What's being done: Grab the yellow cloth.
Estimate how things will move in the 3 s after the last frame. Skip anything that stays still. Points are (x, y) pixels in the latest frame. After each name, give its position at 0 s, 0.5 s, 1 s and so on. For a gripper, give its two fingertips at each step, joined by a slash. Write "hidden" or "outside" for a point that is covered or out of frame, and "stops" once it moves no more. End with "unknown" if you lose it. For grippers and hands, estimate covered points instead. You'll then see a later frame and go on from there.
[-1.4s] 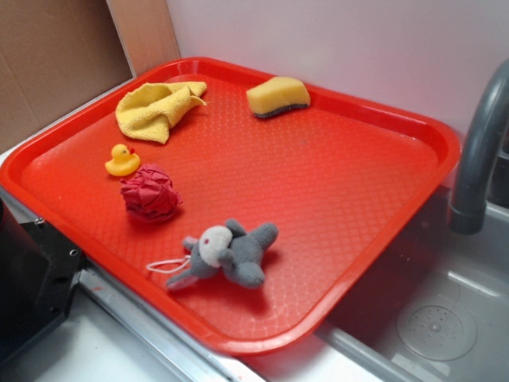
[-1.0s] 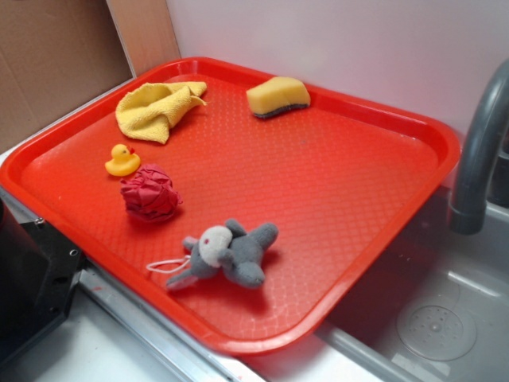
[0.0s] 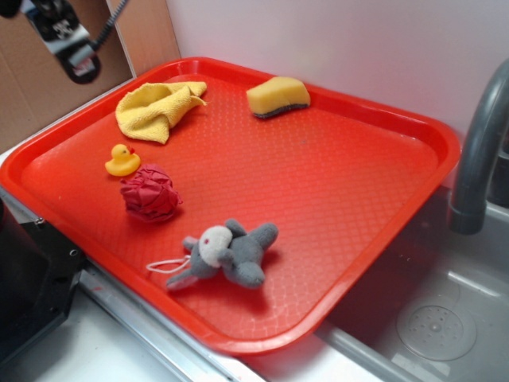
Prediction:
yellow cloth: (156, 109) (156, 109) (157, 108) (166, 98) (165, 97) (148, 83) (147, 56)
robot's right gripper: (62, 39)/(91, 69) (116, 70)/(144, 98) (152, 96)/(180, 124) (173, 97)/(188, 112) (171, 108)/(179, 115) (164, 76)/(174, 81) (153, 17)/(164, 20)

